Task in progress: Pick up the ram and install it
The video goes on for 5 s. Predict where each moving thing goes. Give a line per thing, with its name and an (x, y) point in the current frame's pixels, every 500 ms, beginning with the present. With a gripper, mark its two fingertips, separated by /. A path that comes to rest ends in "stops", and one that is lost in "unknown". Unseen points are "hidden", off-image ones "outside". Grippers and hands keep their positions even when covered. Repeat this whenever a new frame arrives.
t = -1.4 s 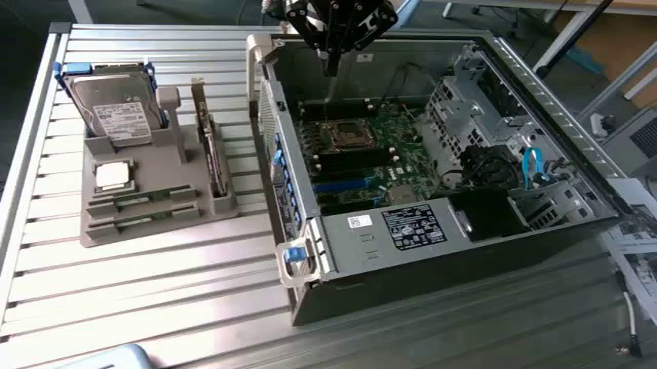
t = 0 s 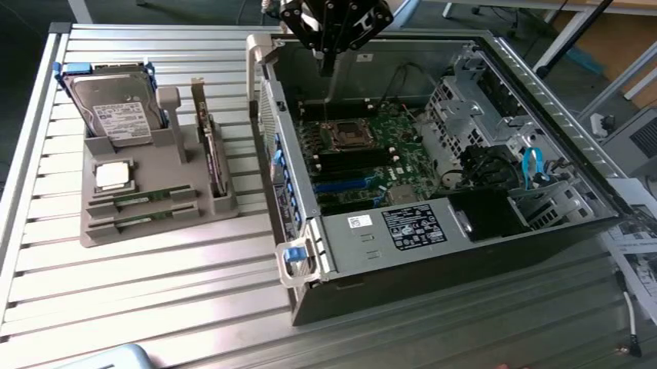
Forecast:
gripper: (324, 73)/(324, 73) (322, 73)/(321, 73) (319, 73)/(319, 73) (317, 73)/(317, 73) (315, 73)/(314, 73) (312, 73)/(311, 73) (309, 73)/(308, 73) (305, 73)/(305, 73) (301, 73)/(300, 73) (295, 74)/(295, 74) (289, 74)/(289, 74)

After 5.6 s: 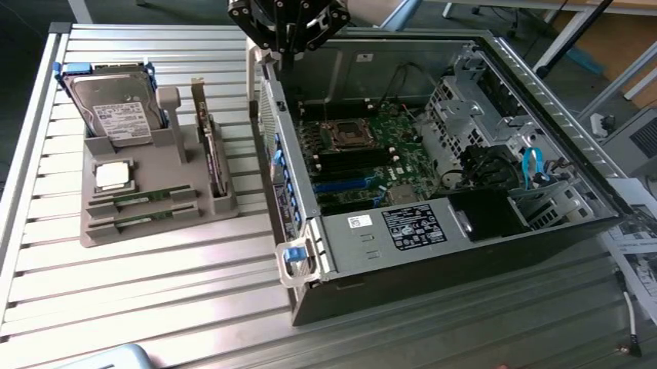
gripper: (283, 74)/(283, 74) (278, 74)/(278, 74) (273, 74)/(272, 74) (267, 74)/(267, 74) (259, 74)/(259, 74) (252, 75)/(251, 75) (241, 75)/(241, 75) (233, 75)/(233, 75) (225, 75)/(224, 75) (217, 76)/(217, 76) (209, 76)/(208, 76)

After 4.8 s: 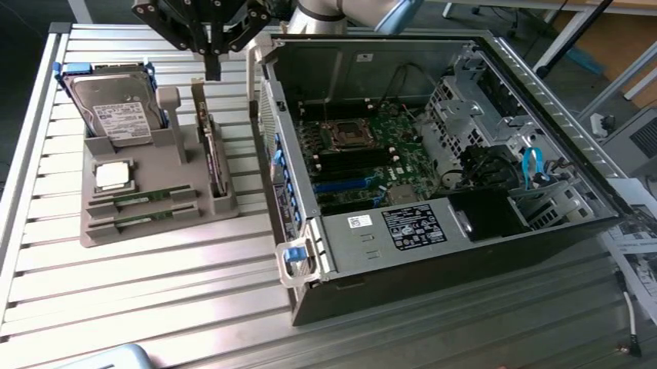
gripper: (213, 76)/(212, 76) (203, 76)/(203, 76) (194, 76)/(193, 76) (182, 77)/(181, 77) (171, 77)/(170, 77) (160, 77)/(159, 77) (150, 77)/(149, 77) (140, 78)/(140, 78) (130, 78)/(129, 78) (119, 78)/(118, 78) (109, 78)/(108, 78)

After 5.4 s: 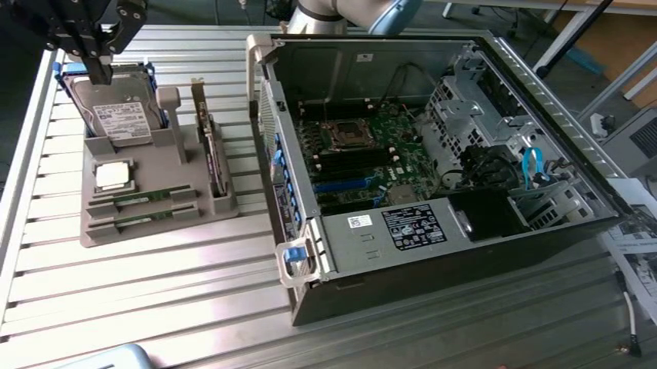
gripper: (101, 79)/(101, 79) (98, 79)/(98, 79) (98, 79)/(97, 79) (98, 82)/(97, 82) (97, 86)/(97, 86) (97, 89)/(96, 89) (97, 92)/(96, 92) stops

